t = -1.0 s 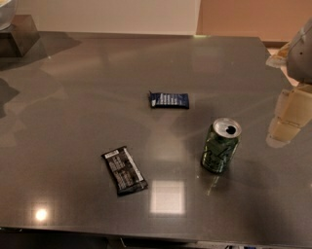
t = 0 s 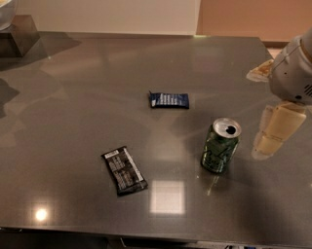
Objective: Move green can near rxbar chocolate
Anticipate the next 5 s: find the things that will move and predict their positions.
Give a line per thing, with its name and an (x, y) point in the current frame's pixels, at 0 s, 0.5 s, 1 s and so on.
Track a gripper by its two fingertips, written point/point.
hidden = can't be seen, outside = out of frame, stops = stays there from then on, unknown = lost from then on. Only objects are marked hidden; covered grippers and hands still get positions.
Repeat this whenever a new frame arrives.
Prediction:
green soda can: (220, 145) (220, 145) (220, 145) (219, 144) (215, 141) (197, 142) (184, 142) (172, 143) (161, 143) (158, 143) (154, 143)
robot gripper: (248, 77)/(259, 156) (235, 87)/(247, 163) (223, 96)/(236, 169) (214, 109)/(224, 160) (209, 118)/(216, 149) (190, 117)/(198, 150) (176, 117)/(184, 150) (164, 118)/(173, 151) (153, 118)/(161, 151) (151, 116)/(161, 153) (150, 109)/(166, 161)

